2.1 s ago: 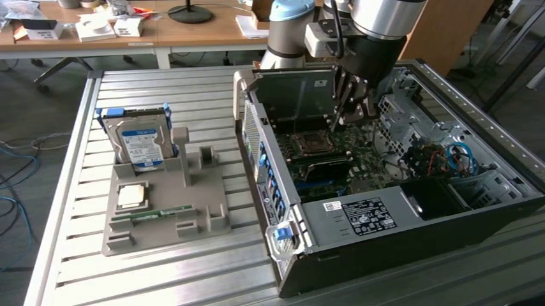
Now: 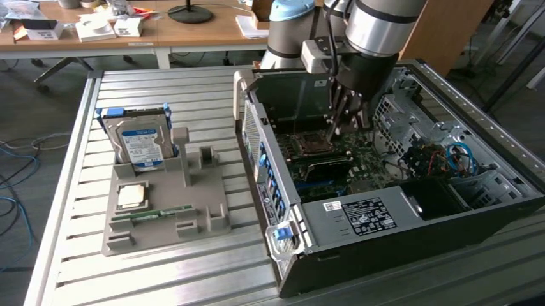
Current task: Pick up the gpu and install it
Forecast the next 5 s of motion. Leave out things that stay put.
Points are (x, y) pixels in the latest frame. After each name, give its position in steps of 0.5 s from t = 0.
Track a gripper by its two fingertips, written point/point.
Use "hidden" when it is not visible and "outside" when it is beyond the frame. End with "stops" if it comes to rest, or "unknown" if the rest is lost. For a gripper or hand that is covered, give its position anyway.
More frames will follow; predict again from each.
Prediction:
gripper: (335, 138)/(335, 139) (334, 141)/(334, 141) (334, 141)/(334, 141) (331, 139)/(331, 139) (330, 142)/(330, 142) (329, 145)/(329, 145) (328, 148)/(328, 149) (327, 151)/(327, 151) (325, 151)/(325, 151) (323, 152)/(323, 152) (321, 153)/(321, 154)

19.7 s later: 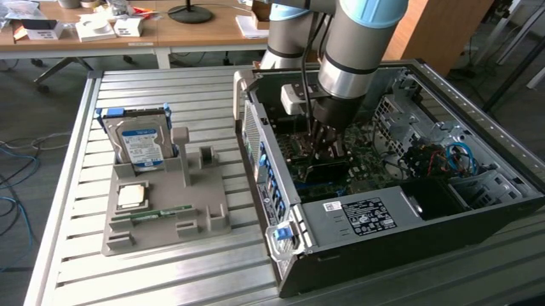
gripper: (316, 162)/(316, 162) (316, 161)/(316, 162) (317, 159)/(317, 159) (318, 156)/(318, 156) (319, 153)/(319, 153) (320, 150)/(320, 150) (321, 147)/(321, 147) (322, 144)/(322, 145) (323, 140)/(323, 141) (324, 136)/(324, 136) (325, 132)/(326, 132)

